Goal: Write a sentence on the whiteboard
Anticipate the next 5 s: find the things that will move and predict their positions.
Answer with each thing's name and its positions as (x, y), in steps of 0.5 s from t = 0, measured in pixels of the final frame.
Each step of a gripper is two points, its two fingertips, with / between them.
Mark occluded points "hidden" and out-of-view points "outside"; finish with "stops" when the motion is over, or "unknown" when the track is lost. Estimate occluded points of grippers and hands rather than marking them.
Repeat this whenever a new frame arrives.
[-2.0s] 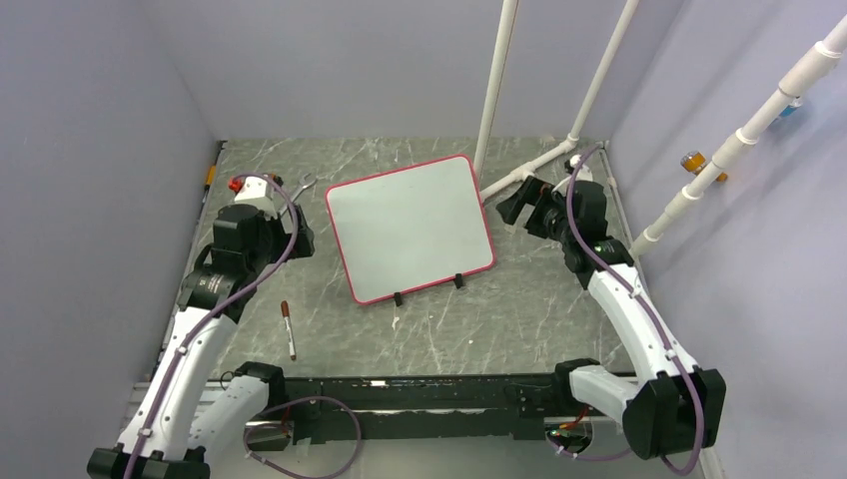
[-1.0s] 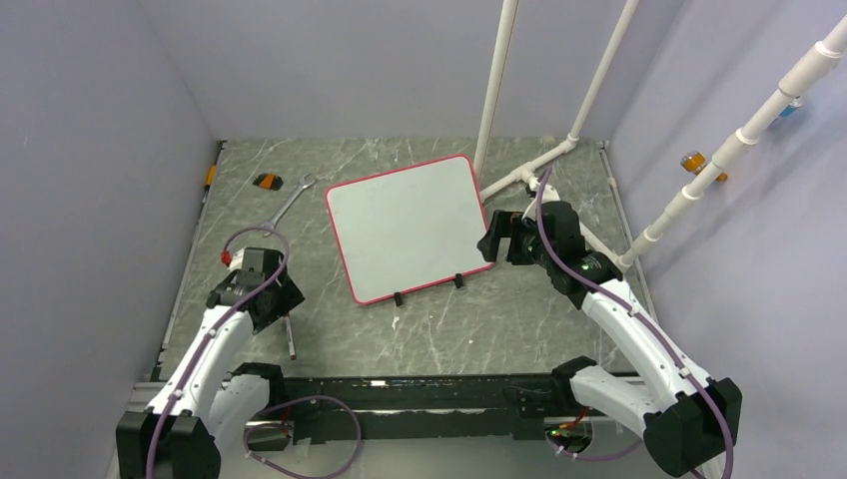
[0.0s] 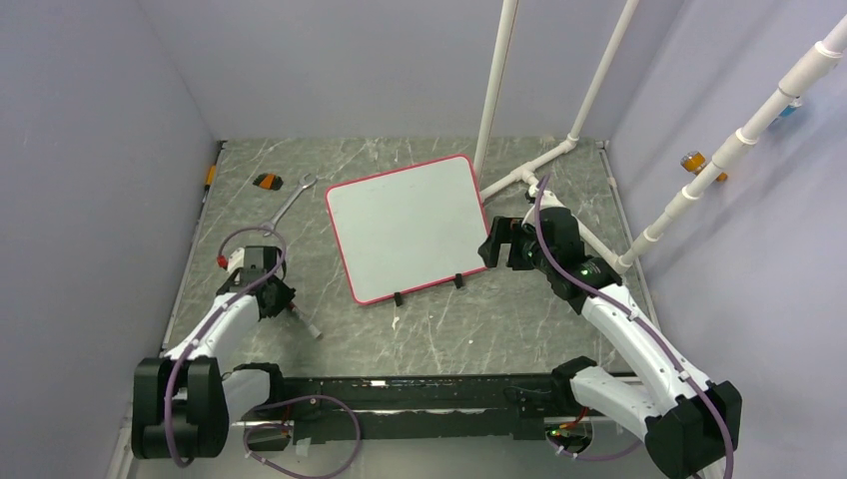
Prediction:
white marker: (304, 322) (308, 309) (308, 297) (328, 255) (351, 207) (358, 190) (359, 192) (355, 197) (355, 197) (360, 204) (373, 220)
red marker cap: (290, 306) (292, 292) (291, 278) (311, 238) (333, 188) (340, 166) (344, 168) (342, 169) (338, 169) (339, 177) (349, 195)
robot's left gripper: (284, 305)/(288, 300) (293, 296)/(293, 296) (287, 274)/(287, 274) (305, 233)/(305, 233) (330, 183)/(330, 183) (336, 163)/(336, 163) (341, 164)/(341, 164) (339, 166)/(339, 166) (335, 166)/(335, 166) (316, 189)/(341, 180) (325, 197)/(350, 216)
robot's right gripper: (481, 249)/(516, 249) (478, 250)/(514, 250) (457, 236)/(487, 234) (417, 223)/(440, 213) (377, 205)/(399, 191) (371, 200)/(388, 182) (356, 204)/(370, 188) (346, 206)/(356, 199) (351, 210)/(353, 210) (358, 217)/(359, 216) (382, 239)/(382, 237)

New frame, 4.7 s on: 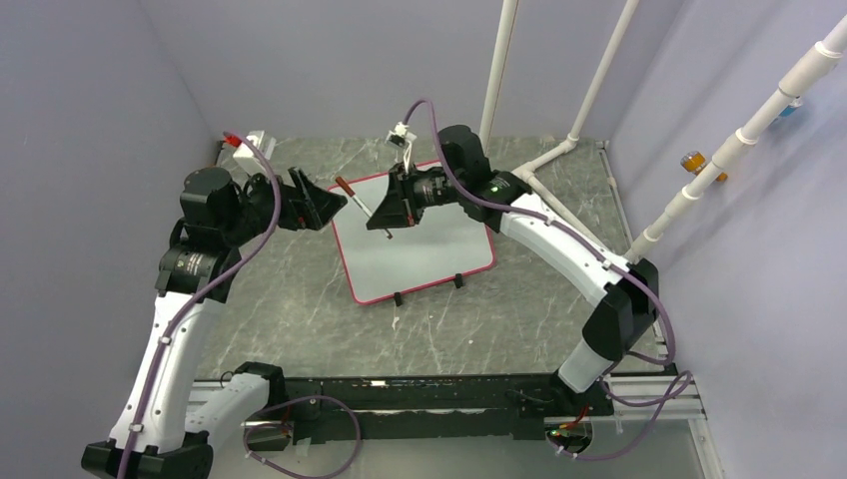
white marker: (368, 212) (378, 227) (389, 243) (389, 244) (388, 243) (387, 234) (384, 205) (386, 178) (383, 170) stops
red marker cap: (345, 185) (353, 204) (360, 222) (360, 223) (359, 223) (360, 225) hidden hidden hidden hidden hidden
robot's left gripper: (314, 193)/(344, 198) (339, 198)/(354, 228) (357, 203)/(360, 229) (365, 210)/(366, 227) (368, 216)/(369, 229) (369, 221)/(369, 224) (362, 192)/(363, 194) (362, 171)/(362, 170) (359, 165)/(359, 164) stops
robot's right gripper: (368, 224)/(369, 223) (390, 248)/(390, 246) (392, 254)/(392, 252) (390, 256)/(389, 254) (389, 254)/(388, 252) (385, 256)/(386, 233) (393, 212)/(403, 187) (390, 191)/(396, 161) (386, 180)/(391, 154) (385, 183)/(386, 165) (380, 175)/(381, 164)

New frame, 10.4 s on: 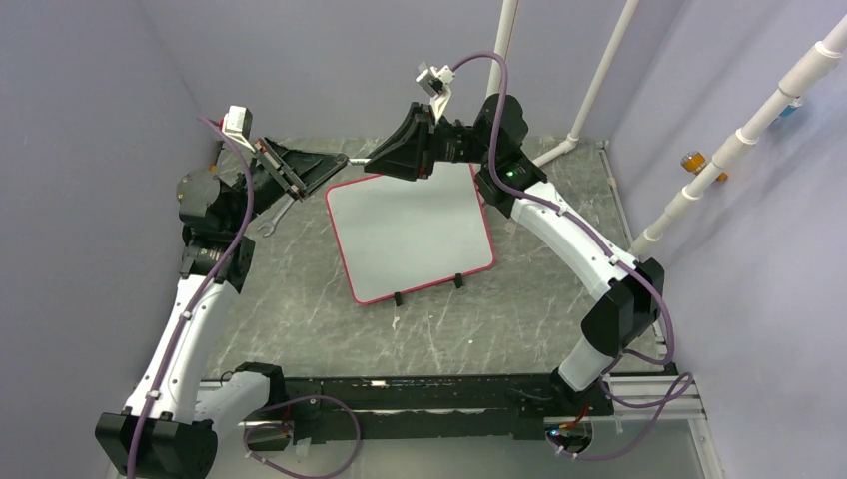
white marker: (371, 161) (371, 160) (371, 166) (371, 172) (371, 178) (393, 181) (413, 208) (424, 226) (427, 235) (429, 241) (432, 241)
red marker cap: hidden hidden hidden hidden (340, 179) (321, 180) (299, 228) (290, 298) (287, 313) (287, 320) (286, 320)
robot's left gripper: (344, 156)/(344, 155) (344, 157)/(344, 155) (340, 162)/(342, 153) (336, 165)/(338, 161) (339, 166)/(339, 165) (321, 169)/(321, 169) (299, 228)/(300, 228) (289, 293)/(290, 292) (282, 314)/(282, 313) (276, 324)/(286, 311) (261, 302)/(282, 279)
robot's right gripper: (363, 168)/(363, 162) (362, 165)/(362, 163) (365, 174)/(365, 172) (365, 174)/(365, 172) (368, 180)/(368, 178) (396, 183)/(396, 181) (417, 210)/(418, 207) (423, 228)/(424, 226) (425, 238)/(426, 236) (428, 241)/(429, 240) (431, 242)/(433, 241)

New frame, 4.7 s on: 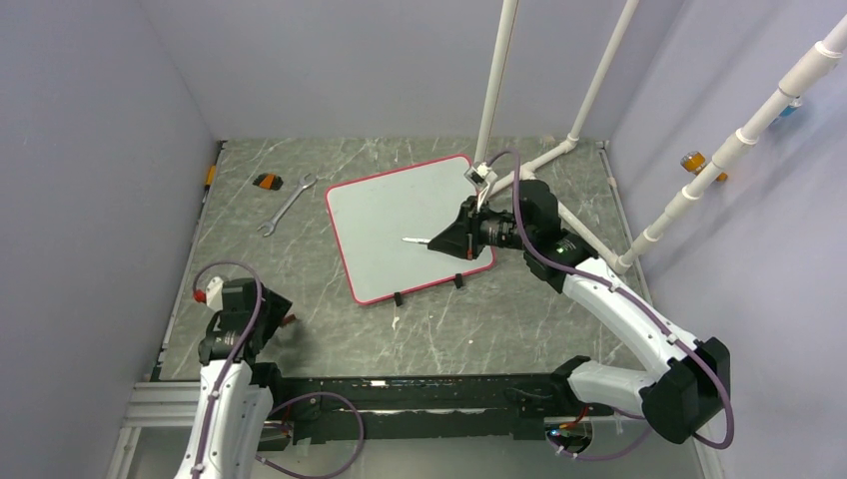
white marker: (430, 242) (434, 240) (435, 242) (435, 239) (432, 240) (430, 241) (429, 242) (428, 243) (427, 241) (419, 251) (390, 253)
robot's left gripper: (269, 326)/(285, 302) (261, 244)/(287, 230) (305, 170)/(324, 171) (348, 163)/(358, 166) (369, 187)/(374, 188) (372, 195)/(376, 196) (372, 189)/(376, 190) (372, 192)/(375, 193) (379, 195)/(379, 195) stops
robot's right gripper: (429, 243)/(431, 242) (432, 240)/(434, 239) (433, 244)/(435, 242) (433, 239)/(435, 238) (430, 241)/(432, 240) (429, 242)/(430, 240) (428, 242)/(430, 241) (426, 244)/(428, 242) (425, 243)/(427, 242) (417, 251)/(419, 250) (389, 255)/(391, 253)

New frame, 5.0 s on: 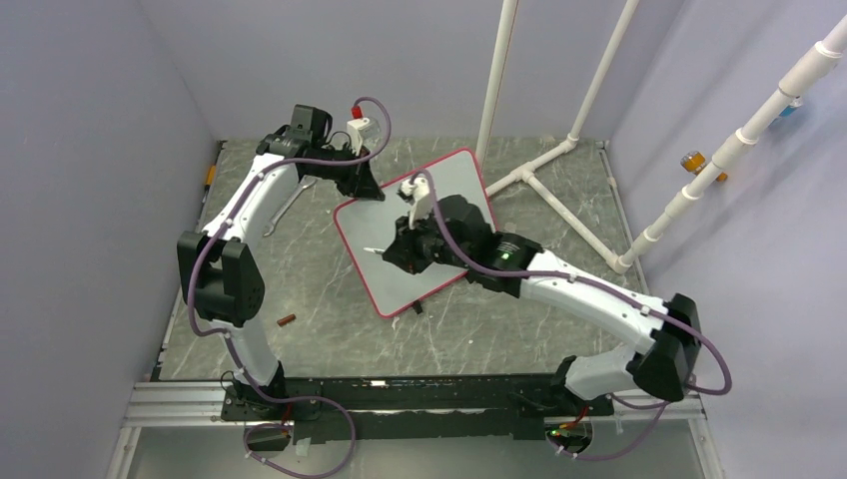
white marker: (388, 253) (377, 233) (373, 228) (373, 228) (385, 243) (381, 240) (378, 235) (381, 229) (393, 228) (390, 217) (390, 215)
robot's right gripper: (385, 254)/(387, 252) (372, 232)/(375, 230) (368, 227)/(371, 225) (369, 227)/(372, 225) (378, 240)/(381, 239) (376, 240)/(379, 239) (373, 231)/(376, 229) (376, 228)/(379, 227) (389, 226)/(392, 225) (385, 214)/(388, 213) (386, 210)/(389, 209)

